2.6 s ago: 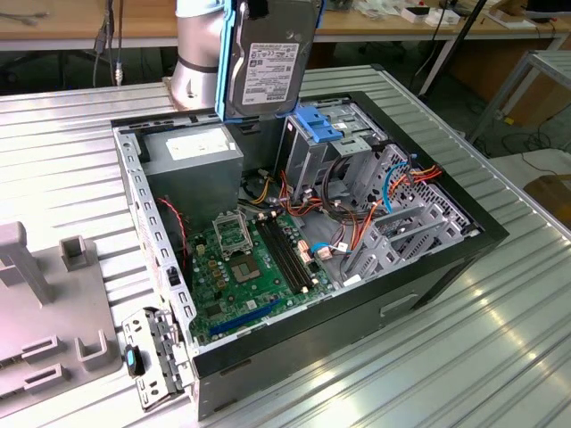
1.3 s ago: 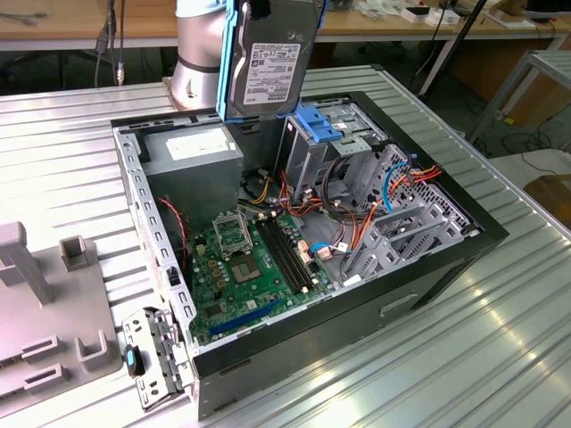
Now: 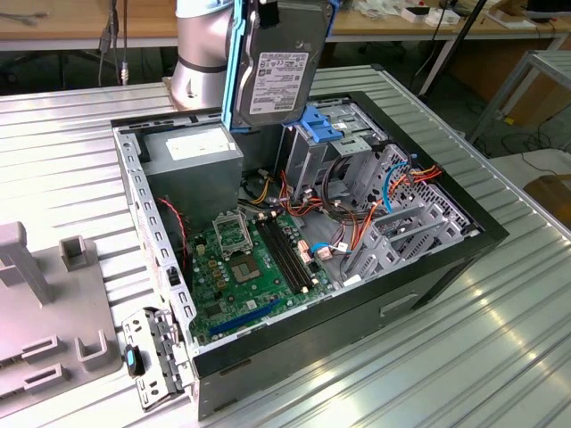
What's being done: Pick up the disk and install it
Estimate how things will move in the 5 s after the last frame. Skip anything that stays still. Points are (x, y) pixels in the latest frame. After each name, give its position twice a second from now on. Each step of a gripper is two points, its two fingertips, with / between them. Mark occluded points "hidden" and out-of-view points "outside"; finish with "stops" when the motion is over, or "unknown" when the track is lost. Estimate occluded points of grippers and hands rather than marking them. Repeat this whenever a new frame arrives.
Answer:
hard disk in blue caddy: (277, 62) (281, 67) (284, 69) (286, 72) (289, 75) (292, 78) (295, 81) (298, 84) (300, 87) (302, 88) (303, 91)
gripper: (259, 14)/(271, 25) (262, 17)/(274, 29) (264, 19)/(277, 31) (267, 22)/(280, 34) (271, 25)/(284, 38) (274, 29)/(288, 42) (278, 33)/(292, 46) (281, 35)/(295, 49) (282, 37)/(296, 51) (284, 39)/(299, 53) (286, 41)/(301, 55)

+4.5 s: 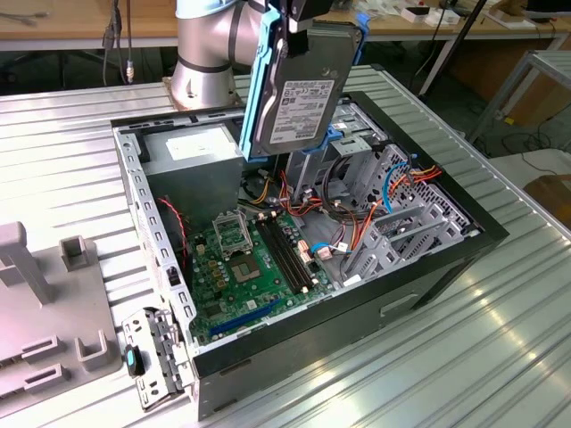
hard disk in blue caddy: (302, 88) (303, 91) (306, 93) (308, 95) (310, 94) (311, 94) (313, 93) (315, 93) (318, 93) (321, 94) (324, 96)
gripper: (284, 39)/(299, 53) (286, 41)/(301, 55) (288, 43)/(303, 57) (291, 45)/(306, 59) (292, 45)/(306, 59) (292, 45)/(306, 59) (294, 44)/(308, 58) (298, 43)/(313, 57) (302, 42)/(317, 56) (305, 44)/(320, 58) (308, 47)/(324, 61)

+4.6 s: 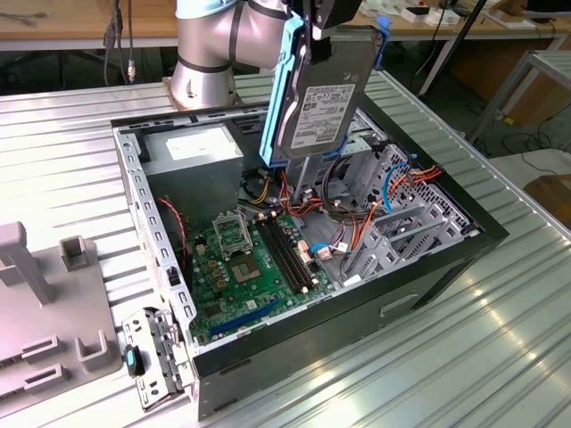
hard disk in blue caddy: (322, 94) (324, 96) (327, 99) (329, 102) (331, 105) (340, 106) (351, 105) (364, 104) (375, 103) (386, 105) (399, 115)
gripper: (305, 44)/(321, 58) (309, 47)/(324, 62) (312, 50)/(327, 64) (314, 53)/(330, 67) (317, 55)/(334, 70) (324, 56)/(341, 71) (336, 55)/(353, 70) (357, 54)/(374, 68) (369, 54)/(386, 68) (376, 57)/(394, 71) (389, 66)/(408, 81)

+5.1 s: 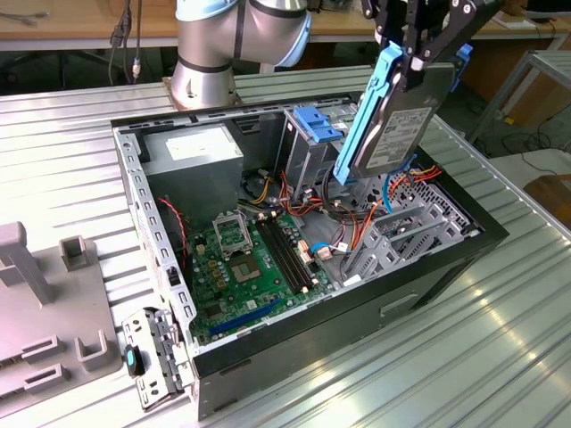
hard disk in blue caddy: (401, 117) (408, 122) (416, 125) (425, 126) (432, 131) (438, 139) (439, 146) (440, 151) (440, 157) (441, 163) (441, 168)
gripper: (391, 68)/(410, 82) (399, 74)/(418, 89) (407, 77)/(426, 92) (417, 78)/(436, 92) (429, 82)/(449, 97) (435, 92)/(455, 107) (437, 96)/(457, 111) (440, 100)/(459, 115) (440, 109)/(459, 124) (441, 118)/(459, 133) (440, 124)/(459, 139)

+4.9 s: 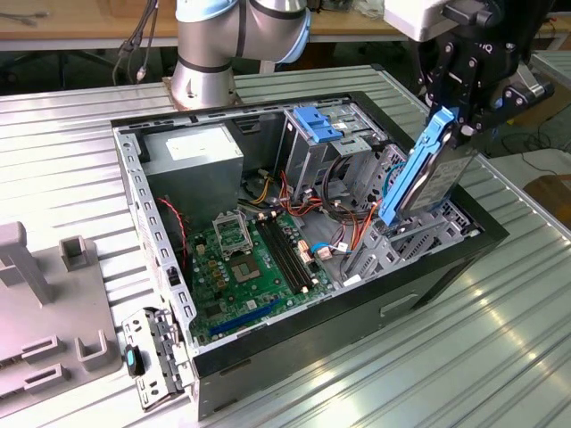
hard disk in blue caddy: (441, 167) (441, 171) (441, 173) (441, 175) (439, 178) (438, 179) (438, 179) (439, 178) (439, 177) stops
gripper: (440, 123)/(459, 138) (441, 128)/(459, 143) (440, 131)/(458, 146) (440, 132)/(458, 147) (439, 135)/(457, 150) (439, 138)/(457, 154) (441, 137)/(459, 153) (441, 137)/(459, 152) (442, 137)/(459, 152) (441, 134)/(459, 150) (442, 130)/(460, 145)

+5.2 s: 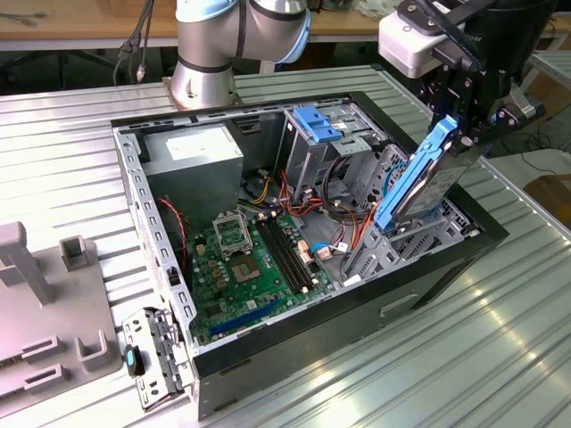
hard disk in blue caddy: (437, 172) (438, 172) (438, 172) (439, 171) (440, 171) (441, 171) (442, 170) stops
gripper: (443, 129)/(461, 144) (445, 129)/(462, 145) (445, 129)/(462, 145) (445, 130)/(462, 145) (447, 128)/(465, 144) (447, 128)/(465, 144) (448, 126)/(466, 142) (452, 122)/(469, 138) (451, 122)/(469, 138) (456, 121)/(475, 137) (454, 124)/(473, 141)

